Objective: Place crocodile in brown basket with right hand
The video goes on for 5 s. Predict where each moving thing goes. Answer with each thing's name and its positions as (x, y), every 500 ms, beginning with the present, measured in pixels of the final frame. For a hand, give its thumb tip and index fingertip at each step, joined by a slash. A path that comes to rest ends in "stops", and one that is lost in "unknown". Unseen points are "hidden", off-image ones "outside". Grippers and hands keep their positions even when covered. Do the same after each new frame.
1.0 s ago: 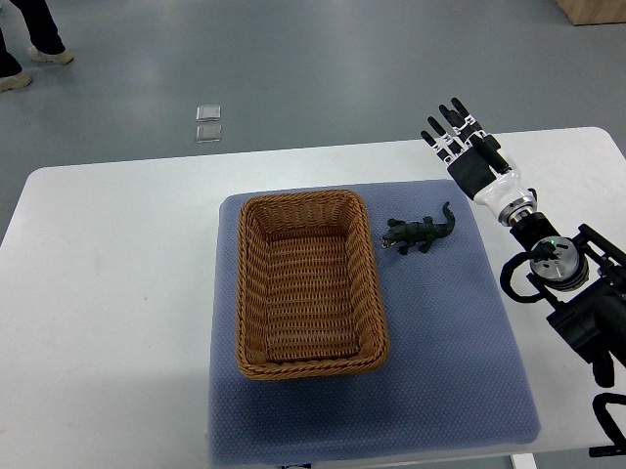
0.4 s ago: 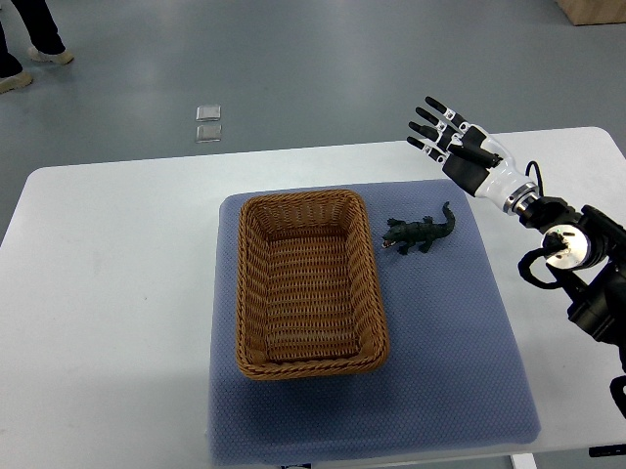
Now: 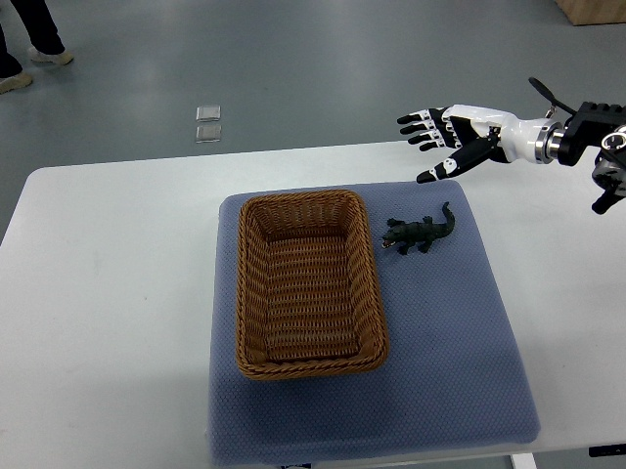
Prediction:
dark green toy crocodile: (420, 232) (420, 232) (420, 232) (420, 232) (416, 232) (397, 217) (374, 199) (351, 180) (316, 221) (284, 270) (289, 287)
white and black robot hand: (419, 179)/(398, 121) (443, 223)/(397, 181) (440, 251)/(399, 205) (438, 251)/(403, 218) (435, 247)/(409, 220) (419, 230)/(392, 204) (399, 210)/(369, 184) (380, 191)/(345, 163) (345, 230)/(309, 204) (312, 278)/(274, 253) (320, 284)/(266, 247)

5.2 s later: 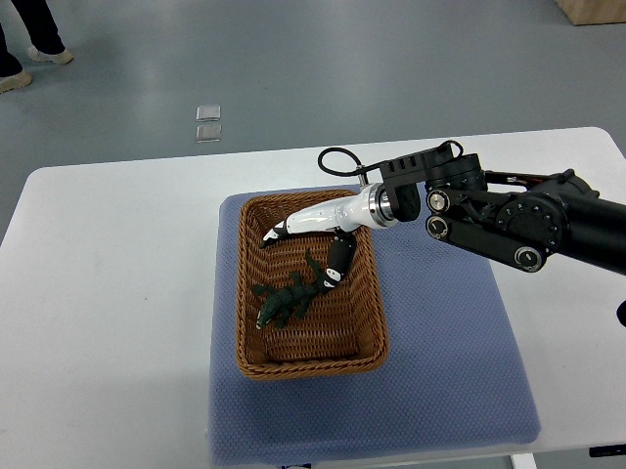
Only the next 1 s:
white and black robot hand: (324, 287)/(262, 245) (325, 180)/(289, 111) (433, 107)/(412, 52)

